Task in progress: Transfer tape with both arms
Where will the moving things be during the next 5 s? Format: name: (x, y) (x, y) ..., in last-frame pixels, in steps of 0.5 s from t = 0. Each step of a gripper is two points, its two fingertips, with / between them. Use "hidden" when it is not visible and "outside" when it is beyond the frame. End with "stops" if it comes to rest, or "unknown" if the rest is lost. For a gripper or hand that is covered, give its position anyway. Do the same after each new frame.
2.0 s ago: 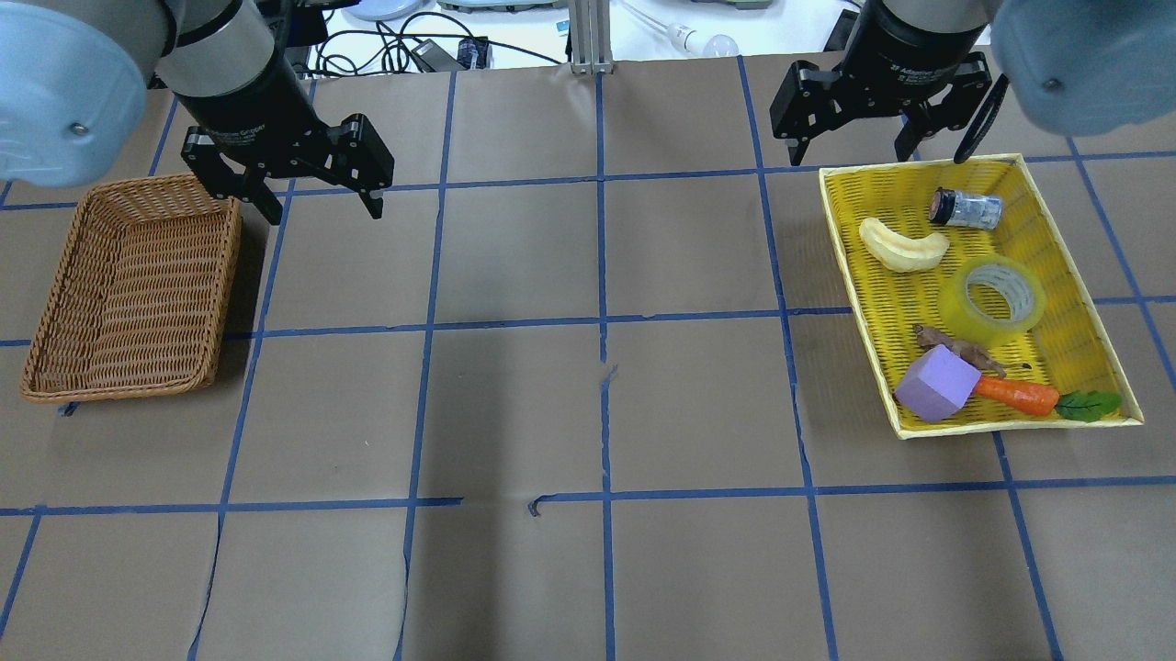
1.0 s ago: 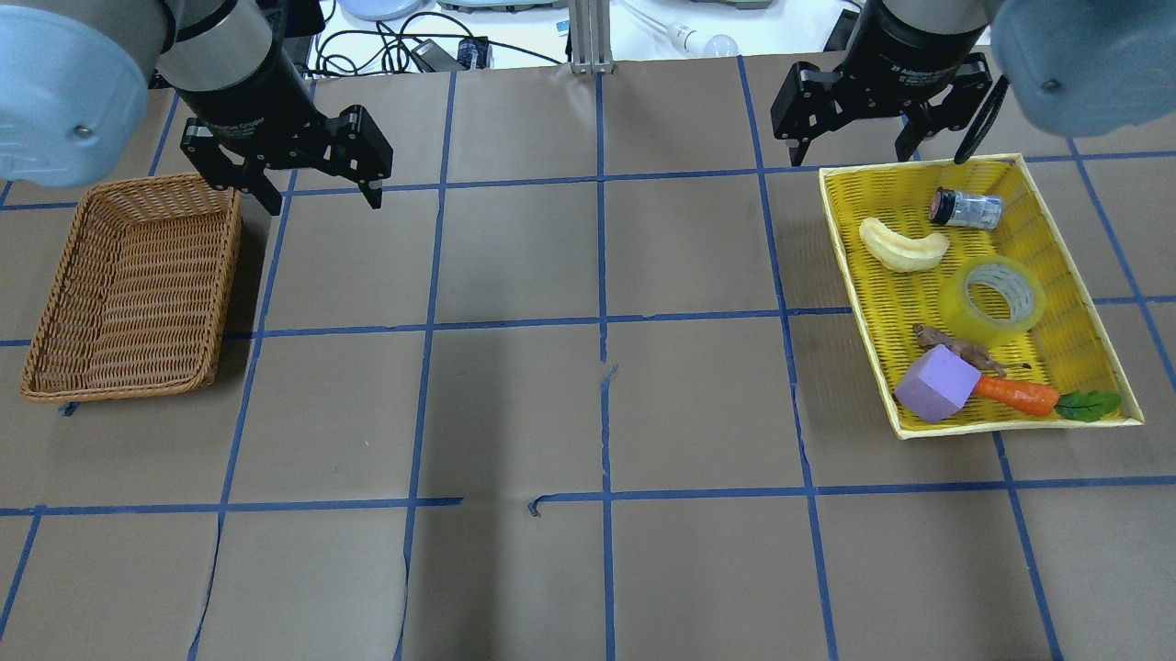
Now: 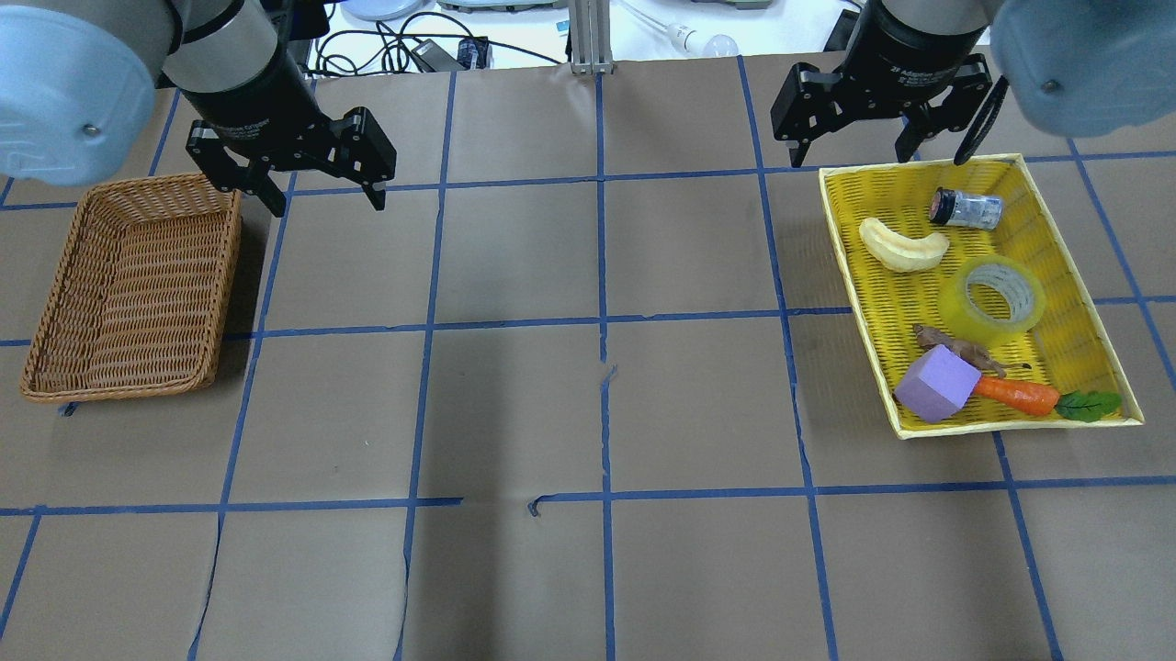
yellow tape roll: (992, 299) (992, 299) (992, 299) (992, 299) (992, 299) (998, 295) (1011, 287) (1008, 251) (856, 215) (693, 245) (611, 286)
robot's right gripper: (798, 158)/(896, 154) (799, 158)/(896, 154) (892, 156)/(985, 147) (969, 216)/(1042, 206) (942, 286)/(1004, 277) (946, 310)/(985, 304) (966, 301)/(981, 299) (962, 238)/(979, 235) (796, 204)/(812, 202) (641, 240)/(657, 238) (568, 291)/(582, 289)

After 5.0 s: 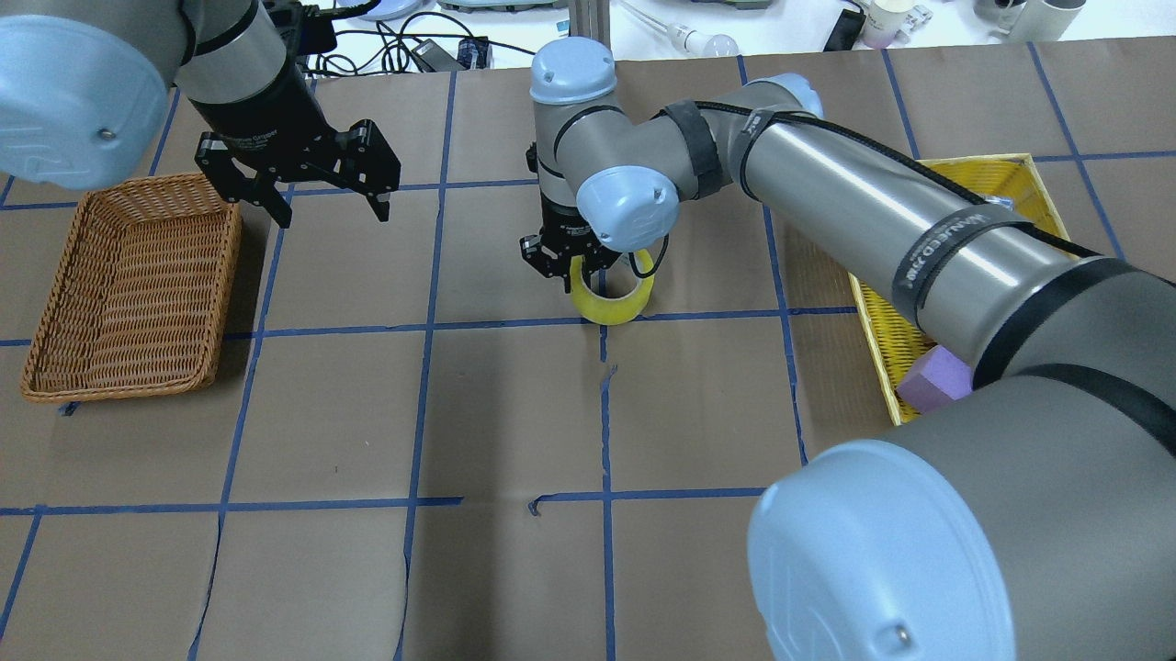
yellow tape roll: (612, 285) (601, 294) (601, 294) (601, 294) (601, 294) (601, 294) (601, 294) (601, 294) (598, 289) (511, 266) (397, 242)
robot's left gripper: (291, 220)/(381, 213) (291, 221)/(381, 214) (297, 223)/(385, 216) (361, 231)/(443, 217) (455, 237)/(531, 225) (523, 253)/(591, 243) (539, 271)/(601, 262) (539, 299)/(597, 292) (556, 292)/(576, 290) (502, 269)/(516, 268) (358, 242)/(373, 242)
robot's right gripper: (570, 288)/(584, 286) (555, 291)/(587, 286) (601, 205)/(674, 196) (741, 176)/(830, 170) (815, 180)/(911, 172) stops

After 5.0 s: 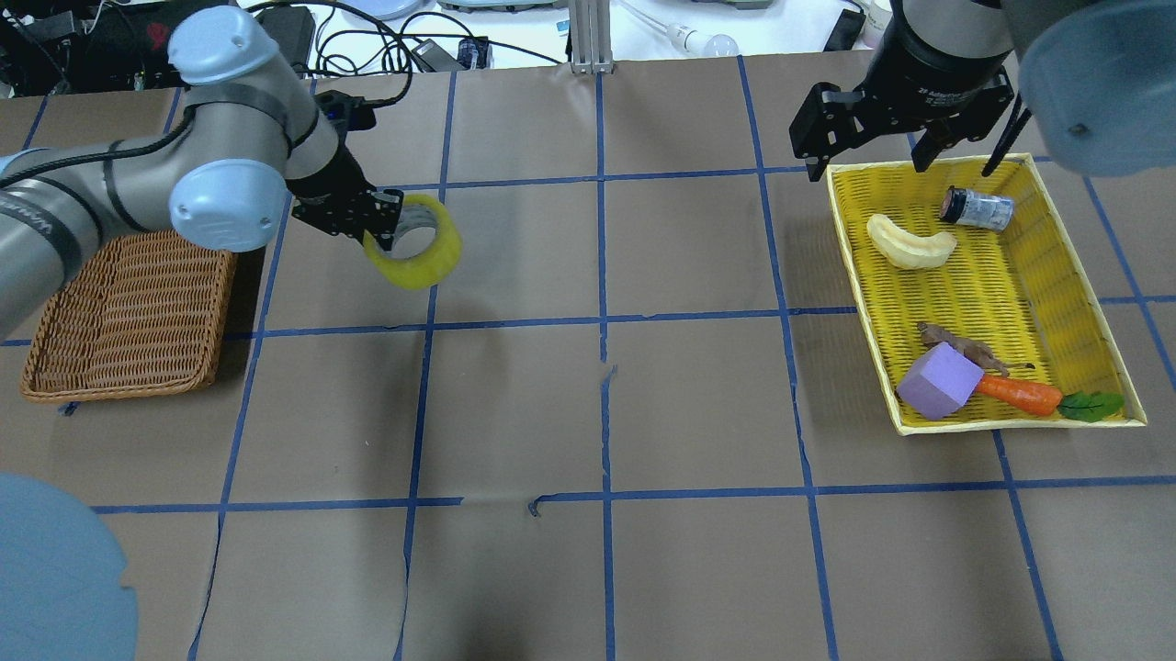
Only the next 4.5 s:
yellow tape roll: (412, 241) (254, 258) (127, 301) (122, 314) stops
robot's left gripper: (371, 243)/(386, 243) (216, 251)/(231, 253) (92, 290)/(107, 292) (81, 308)/(95, 310) (67, 289)/(102, 295) (88, 240)/(158, 244) (202, 220)/(276, 214) (294, 234)/(371, 219) (306, 234)/(389, 222) (305, 243)/(391, 233)

